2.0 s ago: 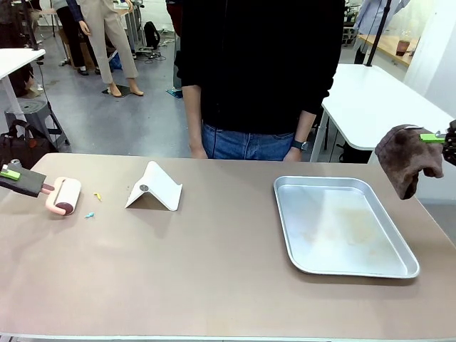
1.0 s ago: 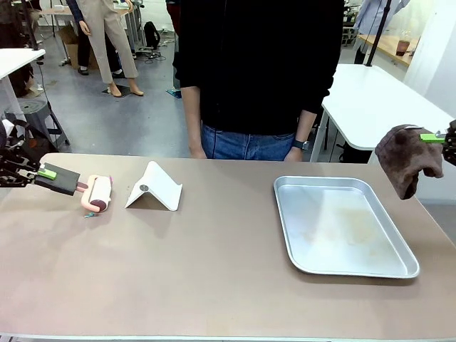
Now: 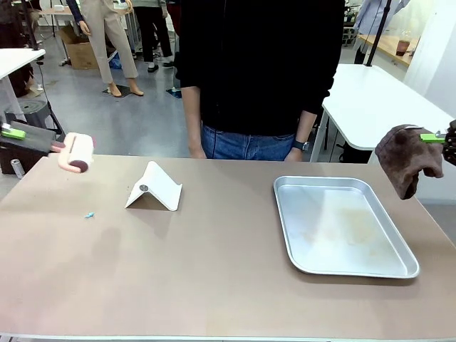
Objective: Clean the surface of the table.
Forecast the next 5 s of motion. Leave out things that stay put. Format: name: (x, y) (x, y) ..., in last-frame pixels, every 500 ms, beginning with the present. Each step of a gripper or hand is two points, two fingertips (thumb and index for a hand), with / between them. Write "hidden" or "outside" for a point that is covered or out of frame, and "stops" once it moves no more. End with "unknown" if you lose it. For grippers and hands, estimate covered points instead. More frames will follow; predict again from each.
pink lint roller with black grip: (48, 146) (28, 161) (7, 176) (25, 196) (36, 207) (45, 210) (60, 209) (70, 199) (57, 176) (24, 149) (1, 123)
yellow paper scrap: hidden hidden hidden hidden hidden hidden hidden hidden (97, 170) (59, 142) (21, 115)
pink paper scrap: (94, 142) (70, 153) (47, 164) (61, 185) (75, 198) hidden hidden (94, 188) (81, 164) (49, 141) hidden
hand on the left: (206, 167)/(202, 179) (207, 167)/(203, 179) (208, 167)/(204, 179) (212, 166)/(207, 178) (219, 163)/(213, 175) (218, 160)/(212, 172) (209, 162)/(203, 174) (203, 165)/(199, 176) stops
robot's left gripper: (25, 138)/(24, 145) outside outside outside (5, 198)/(3, 205) (17, 201)/(14, 207) (37, 203)/(34, 208) (55, 201)/(52, 206) (32, 169)/(31, 175) outside outside

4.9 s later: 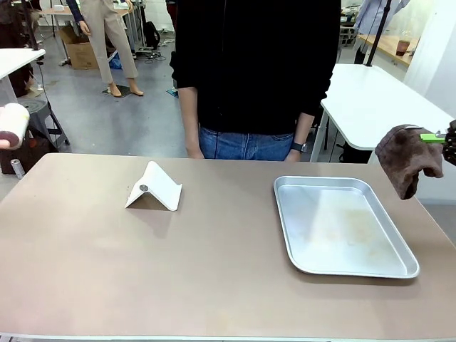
pink lint roller with black grip: (1, 125) (0, 118) (0, 118) (0, 118) (0, 118) (43, 129) (87, 140) (118, 149) (130, 154) (152, 159) (163, 176)
brown cloth: (408, 157) (408, 157) (408, 157) (408, 157) (408, 157) (354, 159) (300, 162) (271, 165) (264, 168) (252, 177) (235, 194)
yellow paper scrap: (24, 118) (15, 109) (15, 109) (15, 109) (15, 109) (70, 124) (125, 139) (159, 150) (169, 156) hidden hidden
pink paper scrap: hidden hidden hidden hidden hidden hidden (129, 131) (144, 138) (156, 143) (172, 151) (182, 170)
robot's left gripper: outside outside outside outside outside outside (14, 112)/(19, 122) (106, 142)/(106, 149) (102, 142)/(102, 149) (129, 149)/(127, 155) (147, 162)/(143, 167)
robot's right gripper: (419, 144)/(419, 140) (419, 144)/(419, 140) (419, 144)/(419, 140) (419, 144)/(419, 140) (419, 144)/(419, 140) (404, 146)/(405, 143) (324, 158)/(324, 155) (267, 156)/(266, 154) (267, 157)/(266, 155) (254, 167)/(253, 164) (236, 182)/(235, 180)

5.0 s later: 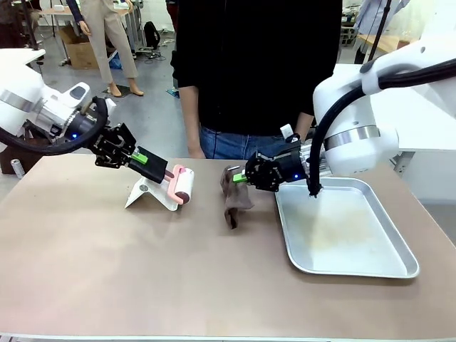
brown cloth: (235, 194) (234, 202) (237, 203) (239, 204) (241, 204) (243, 204) (245, 204) (245, 204) (246, 204) (247, 206) (250, 210)
robot's left gripper: (147, 162)/(143, 167) (148, 164)/(143, 169) (148, 160)/(143, 164) (148, 161)/(142, 165) (147, 162)/(141, 166) (147, 162)/(142, 166) (147, 162)/(141, 166) (146, 162)/(140, 166) (145, 161)/(139, 165) (146, 159)/(137, 166) (139, 165)/(122, 174)
robot's right gripper: (236, 182)/(235, 180) (234, 191)/(232, 189) (237, 194)/(235, 192) (244, 191)/(242, 189) (244, 194)/(243, 192) (244, 194)/(243, 192) (245, 194)/(244, 192) (247, 193)/(245, 191) (247, 193)/(245, 191) (250, 196)/(246, 191) (262, 205)/(248, 195)

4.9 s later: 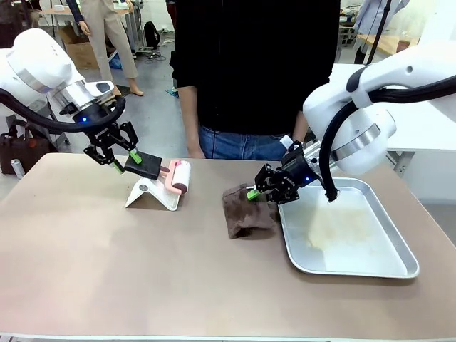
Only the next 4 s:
pink lint roller with black grip: (160, 172) (159, 175) (174, 185) stops
pink paper scrap: (178, 163) (178, 172) hidden hidden hidden hidden hidden hidden hidden
robot's left gripper: (141, 164)/(127, 172) (139, 158)/(114, 172) (141, 144)/(117, 160) (135, 133)/(112, 151) (97, 109)/(87, 138) outside/(10, 149) outside/(1, 156) stops
robot's right gripper: (256, 204)/(248, 198) (269, 198)/(250, 186) (272, 203)/(250, 189) (274, 195)/(251, 181) (287, 158)/(268, 138) (341, 150)/(347, 112) (375, 164)/(385, 125) (377, 163)/(388, 124) (377, 163)/(388, 124)

